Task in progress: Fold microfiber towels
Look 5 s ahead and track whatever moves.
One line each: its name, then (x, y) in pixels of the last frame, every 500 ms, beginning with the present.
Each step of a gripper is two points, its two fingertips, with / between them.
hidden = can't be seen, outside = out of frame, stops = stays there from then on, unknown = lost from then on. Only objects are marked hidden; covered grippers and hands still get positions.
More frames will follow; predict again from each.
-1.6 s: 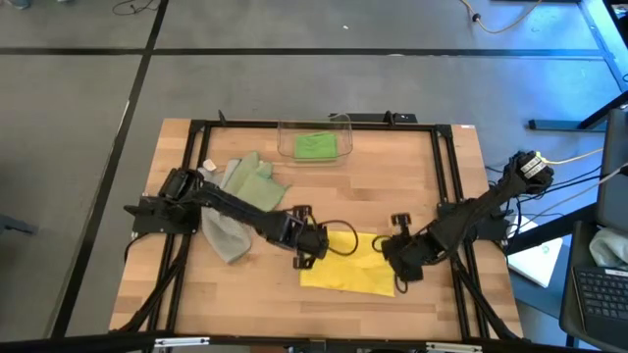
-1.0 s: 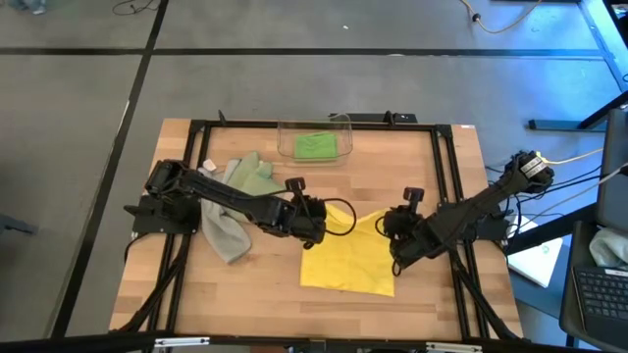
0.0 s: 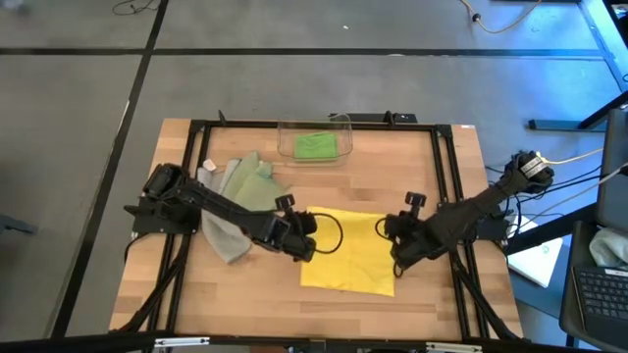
yellow microfiber towel: (349, 251) (349, 255) (349, 258) (350, 260) stops
robot's left gripper: (307, 218)/(307, 218) (311, 251)/(311, 251) (307, 261)/(307, 261) (308, 260)/(308, 260) (306, 265)/(306, 265) (304, 268)/(304, 272) (304, 264)/(304, 268) (323, 238)/(322, 243) (328, 238)/(326, 245) (333, 232)/(331, 239) (333, 233)/(331, 240)
robot's right gripper: (394, 219)/(395, 219) (391, 263)/(391, 262) (396, 275)/(396, 274) (395, 276)/(395, 275) (396, 284)/(396, 283) (400, 291)/(398, 284) (394, 279)/(392, 270) (397, 257)/(397, 250) (393, 258)/(391, 245) (397, 264)/(402, 256) (395, 249)/(402, 242)

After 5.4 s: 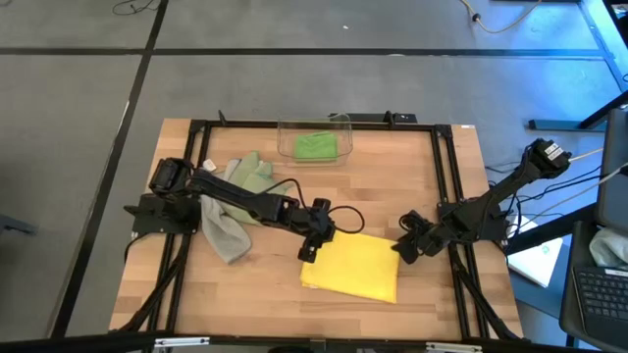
yellow microfiber towel: (351, 265) (351, 265) (351, 265) (349, 255) (347, 246) (346, 237) (345, 228) (350, 233) (355, 238) (368, 247) (370, 248)
robot's left gripper: (333, 233)/(331, 240) (325, 231)/(323, 238) (324, 237)/(322, 244) (313, 250)/(311, 257) (313, 261)/(312, 268) (317, 266)/(316, 273) (313, 236)/(314, 244) (304, 209)/(306, 216) (297, 207)/(300, 213) (314, 216)/(316, 223) (346, 227)/(346, 234)
robot's right gripper: (392, 248)/(398, 241) (382, 256)/(383, 243) (379, 280)/(379, 266) (380, 265)/(380, 251) (373, 239)/(373, 225) (363, 217)/(363, 203) (340, 253)/(340, 238) (327, 259)/(327, 245) (355, 276)/(352, 262) (376, 285)/(372, 270) (359, 276)/(360, 259)

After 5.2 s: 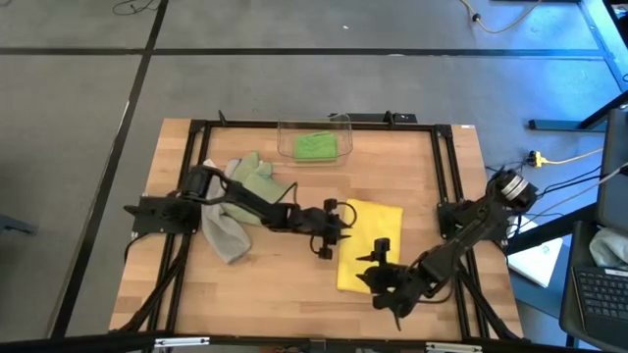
robot's left gripper: (351, 229)/(351, 236) (346, 232)/(345, 238) (345, 232)/(345, 239) (344, 230)/(344, 237) (338, 257)/(335, 264) (329, 272)/(325, 277) stops
robot's right gripper: (357, 275)/(357, 259) (349, 274)/(349, 259) (335, 283)/(335, 268) (335, 282)/(334, 266) (383, 300)/(379, 284) (396, 302)/(391, 288) (393, 293)/(390, 281) (392, 285)/(390, 276) (391, 282)/(390, 278) (388, 279)/(388, 278) (384, 274)/(384, 274)

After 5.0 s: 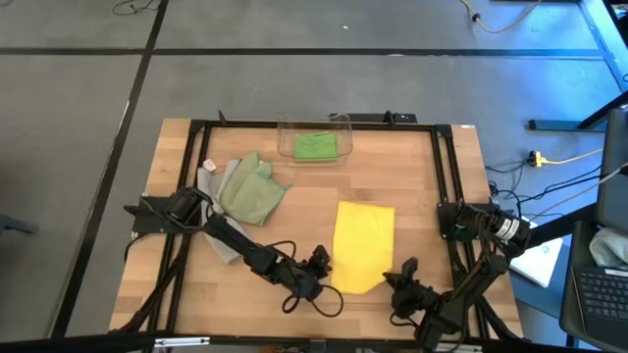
yellow microfiber towel: (362, 246) (363, 243) (362, 239) (362, 237) (362, 236) (362, 234) (362, 232) (362, 231) (361, 230) stops
robot's left gripper: (331, 269)/(327, 274) (335, 271)/(331, 274) (336, 275)/(332, 278) (342, 272)/(336, 279) (347, 273)/(343, 282) (355, 273)/(351, 283) (353, 271)/(349, 281) (357, 262)/(355, 272) (356, 258)/(355, 264) (353, 252)/(353, 252) (345, 243)/(345, 243)
robot's right gripper: (384, 274)/(384, 274) (388, 261)/(388, 260) (385, 252)/(385, 251) (384, 244)/(384, 243) (383, 240)/(384, 239) (384, 238)/(384, 238) (386, 233)/(386, 233) (381, 228)/(381, 228) (381, 228)/(382, 227) (384, 226)/(385, 225) (388, 233)/(389, 232)

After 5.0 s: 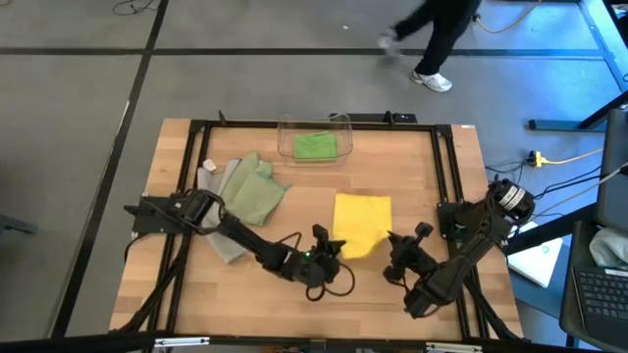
robot's left gripper: (345, 243)/(345, 243) (345, 241)/(345, 241) (346, 220)/(346, 220) (346, 218)/(346, 218) (345, 221)/(345, 221) (343, 216)/(344, 217) (341, 213)/(343, 217) (341, 209)/(342, 214) (340, 206)/(342, 210) (345, 224)/(346, 228) (342, 227)/(342, 232)
robot's right gripper: (388, 233)/(389, 232) (392, 239)/(393, 238) (396, 218)/(397, 217) (396, 213)/(397, 212) (392, 215)/(396, 210) (389, 216)/(397, 207) (388, 217)/(396, 208) (385, 223)/(393, 214) (372, 245)/(377, 234) (373, 240)/(378, 228) (375, 238)/(380, 228)

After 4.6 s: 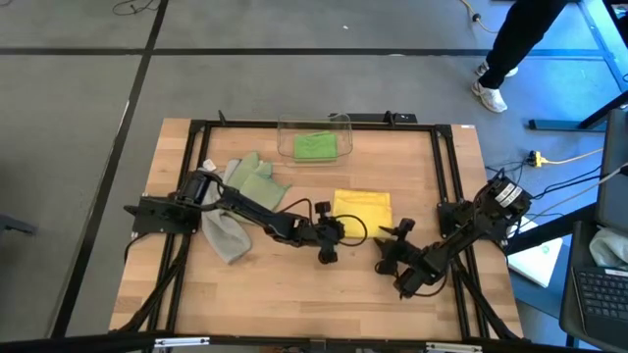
robot's left gripper: (344, 225)/(345, 230) (342, 233)/(342, 238) (339, 236)/(338, 241) (342, 238)/(339, 245) (342, 227)/(340, 237) (341, 228)/(339, 238) (340, 227)/(338, 237) (339, 229)/(338, 240) (336, 228)/(335, 238) (327, 217)/(326, 228) (308, 196)/(308, 206)
robot's right gripper: (375, 238)/(380, 227) (375, 241)/(379, 230) (373, 243)/(376, 232) (365, 242)/(367, 230) (367, 236)/(370, 225) (368, 236)/(371, 225) (370, 235)/(371, 228) (371, 239)/(372, 232) (375, 239)/(376, 233) (364, 244)/(365, 237) (342, 231)/(344, 224)

